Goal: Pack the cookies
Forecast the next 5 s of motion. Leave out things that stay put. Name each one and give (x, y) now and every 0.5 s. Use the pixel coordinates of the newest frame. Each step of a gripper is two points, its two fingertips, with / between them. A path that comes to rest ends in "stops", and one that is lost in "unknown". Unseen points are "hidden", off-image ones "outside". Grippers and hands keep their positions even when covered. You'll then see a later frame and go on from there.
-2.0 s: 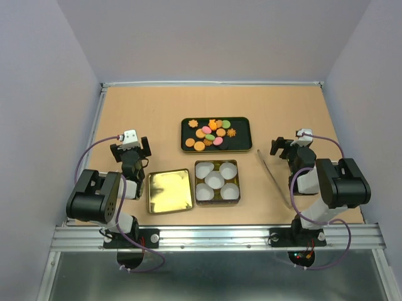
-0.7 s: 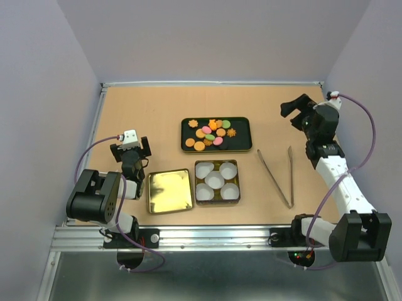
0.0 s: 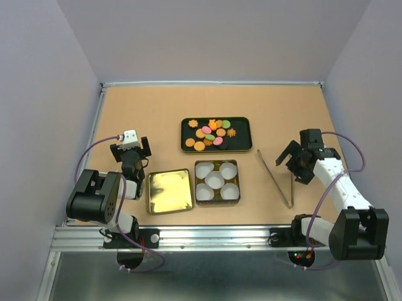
metal tongs: (281, 176) (281, 176) (276, 172) (273, 158) (276, 125) (252, 120) (249, 118) (246, 117) (240, 115) (220, 96) (213, 80)
robot's left gripper: (121, 145)/(140, 140) (119, 144)/(138, 140) (107, 110)/(129, 103) (117, 97)/(137, 91) (170, 82)/(184, 84) (232, 91)/(246, 95) (231, 91)/(243, 92) (239, 93)/(239, 93) (235, 91)/(235, 91) (211, 64)/(211, 64) (212, 52)/(212, 52)
robot's right gripper: (279, 165)/(296, 179) (278, 169)/(295, 181) (282, 175)/(289, 180) (285, 171)/(285, 172) (284, 138)/(284, 139) (257, 125)/(257, 125) (255, 124)/(255, 124) (253, 123)/(253, 123) (243, 103)/(261, 109) (243, 99)/(252, 94) (229, 99)/(233, 96)

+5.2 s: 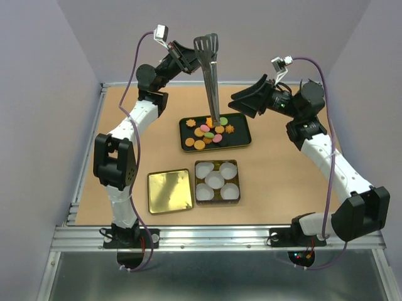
metal tongs: (210, 74) (212, 76) (213, 77) (213, 78) (215, 78) (215, 78) (214, 73) (218, 79) (226, 106) (227, 133) (222, 145)
robot's left gripper: (212, 51)/(212, 51) (213, 50)/(213, 50) (214, 50)/(214, 50) (215, 57)/(215, 57) (215, 57)/(215, 57) (216, 59)/(215, 57) (206, 65)/(205, 62) (179, 75)/(177, 71) (164, 96)/(169, 93) (156, 123)/(162, 120) (152, 128)/(159, 126)
robot's right gripper: (228, 101)/(231, 95) (213, 112)/(215, 105) (206, 117)/(208, 108) (202, 110)/(206, 103) (203, 108)/(205, 104) (203, 106)/(205, 104) (204, 98)/(207, 97) (207, 94)/(210, 93) (224, 126)/(230, 125) (223, 154)/(231, 152) (223, 165)/(231, 162)

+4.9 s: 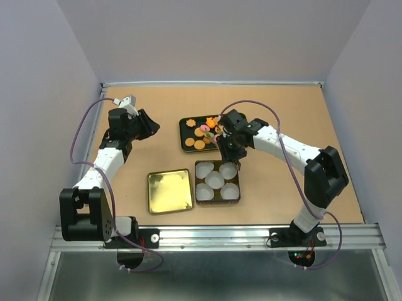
metal tongs: (222, 144) (222, 149) (222, 146) (223, 141) (222, 142) (220, 146) (221, 147) (223, 145) (227, 138) (228, 137) (228, 146)
green round cookie: (209, 135) (209, 135) (210, 133) (209, 134) (209, 135) (209, 135) (211, 133) (213, 132) (217, 124) (219, 122) (216, 130)
orange swirl cookie: (207, 140) (207, 140) (207, 140) (207, 140) (207, 140) (207, 140) (209, 139) (212, 137) stops
robot's right gripper: (223, 163)/(231, 161) (222, 167)/(230, 164) (223, 167)/(229, 165) (224, 158)/(229, 156) (223, 160)/(227, 159) (220, 164)/(227, 161) (223, 166)/(229, 163) (227, 162)/(232, 160) (230, 156)/(234, 155) (231, 154)/(235, 153) (228, 148)/(231, 147)

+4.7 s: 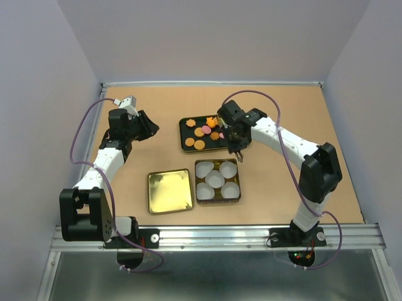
metal tongs: (229, 135) (227, 152) (224, 169) (222, 183) (220, 180) (221, 180) (216, 167) (221, 151) (225, 134) (227, 129) (228, 130)
green round cookie: (220, 120) (213, 137) (206, 154) (201, 168) (201, 165) (201, 171) stops
robot's left gripper: (152, 129)/(158, 127) (153, 129)/(158, 127) (153, 131)/(159, 129) (153, 130)/(158, 128) (153, 131)/(159, 129) (153, 132)/(159, 130) (153, 132)/(159, 130) (153, 130)/(159, 128) (150, 116)/(156, 114) (147, 118)/(153, 116) (148, 118)/(154, 116)
robot's right gripper: (232, 152)/(236, 151) (224, 148)/(228, 148) (224, 196)/(227, 195) (223, 201)/(226, 201) (221, 198)/(224, 197) (222, 198)/(227, 196) (216, 186)/(223, 183) (218, 162)/(225, 161) (221, 145)/(228, 146) (227, 140)/(233, 141) (225, 144)/(230, 144)

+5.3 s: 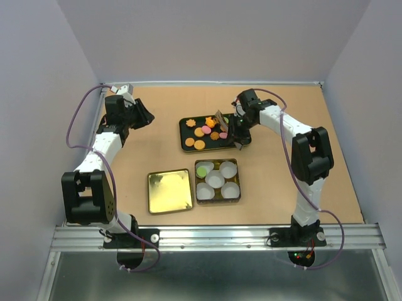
metal tongs: (228, 129) (235, 115) (253, 164) (253, 175) (247, 184) (247, 177) (240, 156) (233, 140) (232, 137) (232, 137) (234, 129)
orange round cookie: (217, 120) (221, 102) (236, 150) (235, 161) (229, 172) stops
robot's right gripper: (226, 144)/(229, 144) (232, 133)/(235, 133) (249, 180)/(252, 180) (249, 190)/(252, 191) (245, 200)/(248, 201) (244, 193)/(251, 193) (236, 156)/(243, 156) (231, 153)/(240, 153) (231, 153)/(240, 152) (232, 152)/(238, 152) (232, 146)/(238, 146)

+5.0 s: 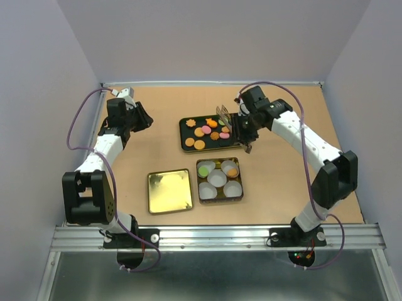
metal tongs: (234, 128) (235, 139) (235, 146) (235, 141) (234, 136) (234, 135) (236, 153) (236, 174) (235, 187) (233, 183) (228, 175)
pink round cookie: (224, 135) (225, 135) (226, 133) (226, 129) (226, 126) (225, 124) (222, 141) (219, 162) (217, 177) (217, 179) (216, 180)
robot's right gripper: (231, 145)/(237, 144) (234, 158)/(243, 158) (232, 159)/(240, 159) (231, 158)/(237, 158) (232, 152)/(238, 152) (233, 151)/(239, 151) (236, 182)/(241, 182) (236, 203)/(241, 202) (234, 204)/(240, 203) (231, 201)/(239, 201) (225, 185)/(233, 184)

